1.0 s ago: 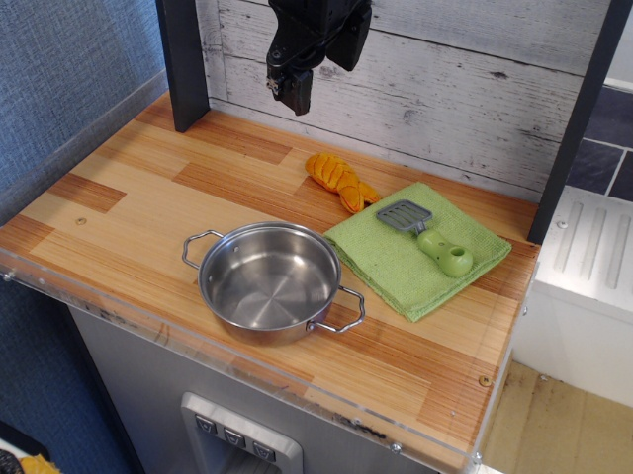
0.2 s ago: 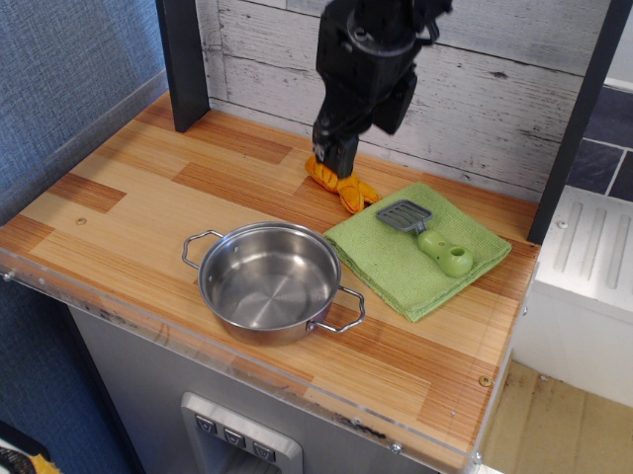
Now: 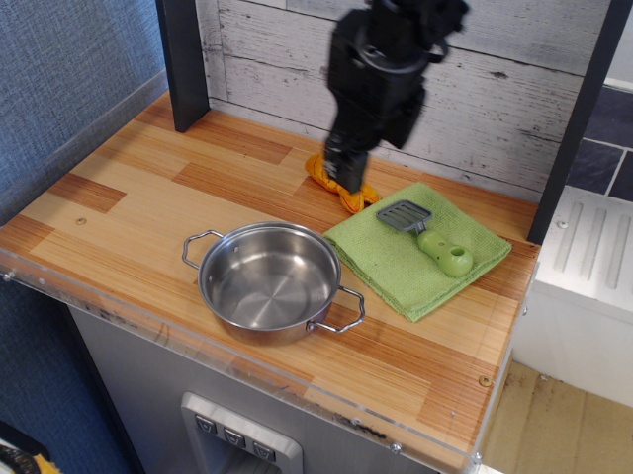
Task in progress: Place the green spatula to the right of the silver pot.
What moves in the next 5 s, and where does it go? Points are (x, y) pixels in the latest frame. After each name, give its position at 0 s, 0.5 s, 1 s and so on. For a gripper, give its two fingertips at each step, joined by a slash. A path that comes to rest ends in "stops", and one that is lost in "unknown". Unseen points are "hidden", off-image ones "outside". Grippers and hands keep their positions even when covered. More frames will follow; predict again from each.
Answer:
green-handled spatula: (426, 237) (426, 237) (426, 237) (437, 235) (437, 224) (435, 171) (470, 122) (457, 168) (411, 219) (402, 254) (398, 316)
folded green cloth: (417, 250) (417, 250) (417, 250) (427, 247) stops
black robot gripper: (352, 192)/(399, 147) (390, 237)/(436, 192) (426, 274)/(473, 229) (447, 272)/(481, 240) (453, 261)/(481, 236) (450, 207)/(481, 183) (465, 162)/(506, 145) (442, 213)/(496, 201) (391, 267)/(445, 262) (378, 298)/(429, 303) (370, 356)/(419, 367)

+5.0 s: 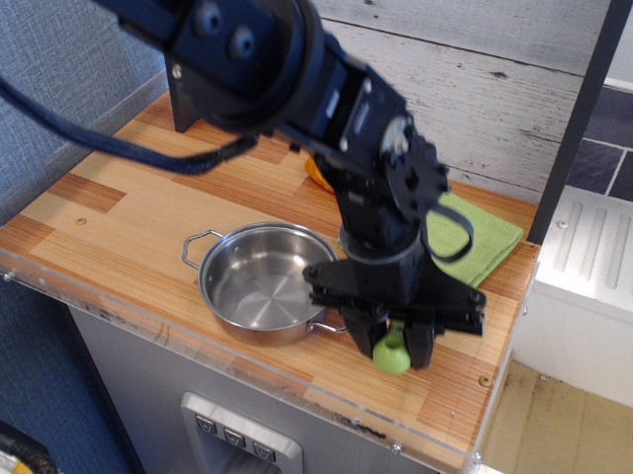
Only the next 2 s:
green-handled spatula: (398, 316) (403, 361) (419, 370) stops
black robot gripper: (370, 356)/(419, 367) (371, 397)/(422, 414) (373, 394)/(453, 417) (361, 363)/(452, 384) (381, 304)/(482, 317)

